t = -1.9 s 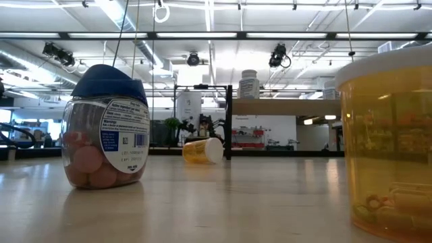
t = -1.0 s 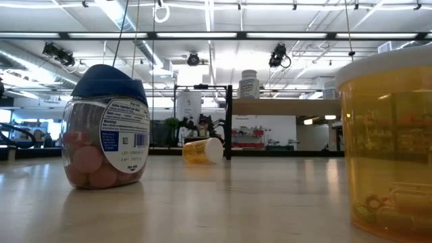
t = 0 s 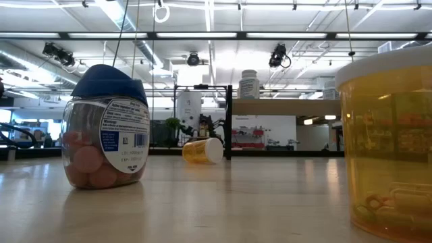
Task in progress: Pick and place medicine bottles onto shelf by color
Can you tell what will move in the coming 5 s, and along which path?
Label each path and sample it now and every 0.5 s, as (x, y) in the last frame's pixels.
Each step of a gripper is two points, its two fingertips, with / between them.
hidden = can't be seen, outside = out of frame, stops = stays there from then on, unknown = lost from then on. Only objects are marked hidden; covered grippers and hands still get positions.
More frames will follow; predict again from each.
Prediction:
white medicine bottle: hidden hidden (346, 49) (339, 61) (338, 73) hidden hidden hidden hidden hidden hidden
robot's right gripper: outside outside (378, 16)/(382, 29) (320, 55)/(334, 59) (330, 61)/(343, 63) (337, 72)/(352, 72) (341, 75)/(356, 76) (337, 73)/(355, 75) (327, 59)/(344, 61) (324, 76)/(340, 76) (322, 79)/(337, 79)

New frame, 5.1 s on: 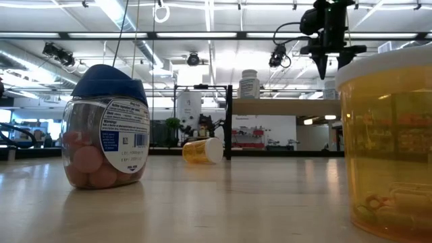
robot's left gripper: outside outside outside outside outside outside outside outside (172, 5)/outside (159, 19)/outside (114, 54)/(142, 23)
robot's right gripper: (322, 79)/(338, 79) (322, 79)/(339, 79) (321, 79)/(339, 79) (322, 83)/(339, 82) (321, 85)/(339, 83) (305, 82)/(320, 83) (291, 73)/(304, 77) (290, 32)/(301, 43) outside/(314, 14) outside outside

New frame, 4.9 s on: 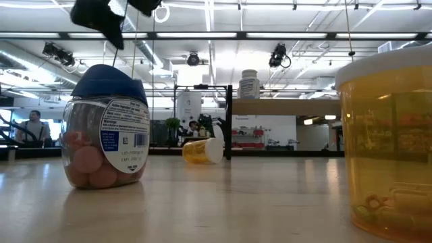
clear tablet bottle with blue cap: (105, 128) (105, 128) (105, 128) (105, 128) (141, 77) (181, 31) (216, 14) (243, 0) stops
robot's left gripper: (122, 49)/(148, 16) (83, 77)/(121, 46) (94, 99)/(143, 71) (98, 121)/(144, 100) (116, 104)/(136, 85) (206, 19)/outside outside outside outside outside outside

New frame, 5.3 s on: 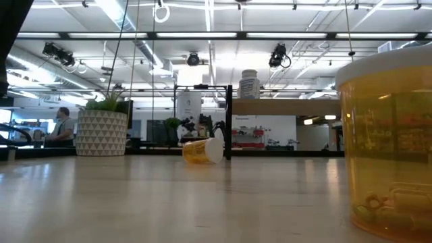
clear tablet bottle with blue cap: (243, 0) (252, 1) (265, 8) (265, 45) (266, 65) (268, 74) (271, 84) (272, 90) stops
robot's right gripper: outside outside (260, 11)/(268, 15) (260, 47)/(269, 49) (261, 65)/(269, 69) (270, 85)/(278, 88) (269, 87)/(277, 90) (267, 92)/(275, 95) (267, 92)/(276, 95) (266, 92)/(277, 95) (264, 78)/(275, 82)

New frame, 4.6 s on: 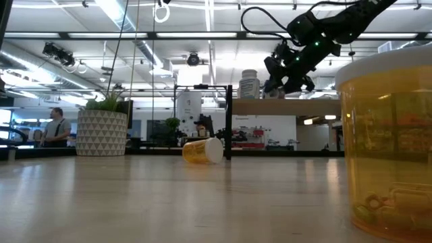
small orange pill bottle with white cap: (203, 151) (203, 151) (203, 151) (203, 151) (203, 151) (203, 151) (203, 151) (205, 148) (225, 89) (239, 32) (241, 15)
robot's left gripper: outside outside (198, 16)/(202, 4) (188, 63)/(177, 55) (202, 101)/(185, 102) (202, 137)/(184, 142) (200, 155)/(182, 162) (201, 154)/(195, 157) (217, 106)/(216, 101) (237, 39)/(238, 23) (239, 30)/(239, 14)
robot's right gripper: (266, 90)/(276, 94) (265, 76)/(275, 80) (265, 46)/(275, 52) (270, 6)/(281, 19) outside outside outside outside outside outside outside/(262, 18)

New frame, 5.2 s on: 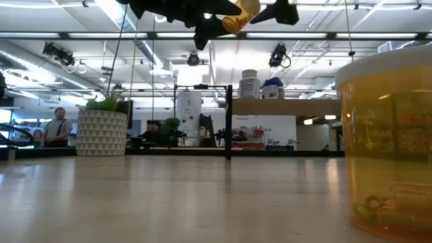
small orange pill bottle with white cap: (241, 14) (242, 14) (244, 7) (244, 7) (263, 20) (285, 39) (285, 57) (284, 66) (282, 72) (284, 74) (286, 78)
robot's left gripper: (239, 30)/(240, 13) (239, 29)/(240, 13) (242, 22)/(242, 6) (242, 22)/(242, 5) (226, 56)/(225, 42) (212, 52)/(213, 41) (207, 46)/(209, 35) (204, 47)/(206, 35) (201, 48)/(203, 37) stops
robot's right gripper: outside/(253, 22) outside/(250, 22) outside/(249, 21) outside/(248, 17) (252, 6)/(260, 24) (277, 35)/(287, 46) (277, 56)/(288, 63) (274, 63)/(285, 67) (276, 74)/(287, 76) (275, 74)/(287, 76) (278, 82)/(289, 84)

